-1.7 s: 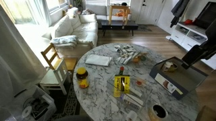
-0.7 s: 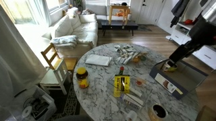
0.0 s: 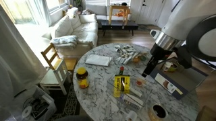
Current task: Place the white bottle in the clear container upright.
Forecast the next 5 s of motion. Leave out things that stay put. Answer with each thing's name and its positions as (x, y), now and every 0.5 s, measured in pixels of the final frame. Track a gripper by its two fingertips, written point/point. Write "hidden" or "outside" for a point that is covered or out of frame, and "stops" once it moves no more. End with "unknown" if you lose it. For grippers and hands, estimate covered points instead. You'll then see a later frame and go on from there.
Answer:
white bottle with blue cap: (132, 101) (132, 101) (132, 101) (132, 101) (132, 101) (132, 101) (132, 101) (132, 101) (132, 100) (133, 100) (135, 97)
gripper: (148, 67)/(144, 76) (139, 79)/(138, 90) (139, 79)/(138, 89) (138, 84)/(137, 90) (134, 88)/(134, 89) (132, 91)/(131, 94) (131, 93)/(130, 96) (129, 93)/(128, 97) (128, 94)/(127, 98) (129, 93)/(128, 99) (131, 92)/(130, 98)

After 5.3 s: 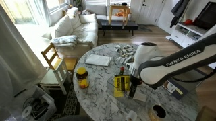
white bottle with blue cap: (136, 96) (137, 94) (137, 94) (139, 94) (143, 94) (147, 96) (150, 97) (151, 98) (153, 99) stops
clear plastic container: (130, 92) (131, 90) (131, 90) (131, 91) (133, 92) (137, 95) (139, 96) (140, 97) (142, 98) stops
yellow packet: (122, 86) (123, 85) (123, 85) (124, 85) (126, 87) (129, 89) (131, 90) (132, 91) (133, 92) stops
small sauce bottle with red cap: (121, 74) (122, 73) (122, 73) (122, 73) (124, 74) (128, 76) (129, 77) (130, 78) (132, 79) stops
open can with dark interior: (158, 113) (158, 113) (158, 113) (158, 113) (158, 113) (159, 114) (161, 115) (162, 116) (165, 117) stops
gripper: (131, 92)/(130, 98) (133, 88)/(131, 97) (132, 91)/(131, 96) (132, 89)/(132, 94) (137, 87)/(136, 91) (144, 87)/(143, 92) (148, 88)/(147, 92) (151, 90)/(149, 94) (152, 89)/(150, 93) (150, 92)/(148, 96) (152, 90)/(150, 95)

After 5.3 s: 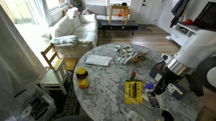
white bottle with blue cap: (154, 98) (157, 97) (159, 97) (159, 97) (154, 98) (151, 101) (149, 102) (148, 103) (148, 104) (149, 104) (150, 105)
gripper: (155, 90)/(153, 95) (159, 89)/(157, 93) (165, 93)/(164, 98) (165, 93)/(163, 98) (158, 93)/(156, 98) (155, 97)/(153, 102) (152, 99)/(151, 104) (151, 99)/(149, 104) (152, 99)/(149, 107) (153, 94)/(150, 105) (159, 90)/(159, 102)

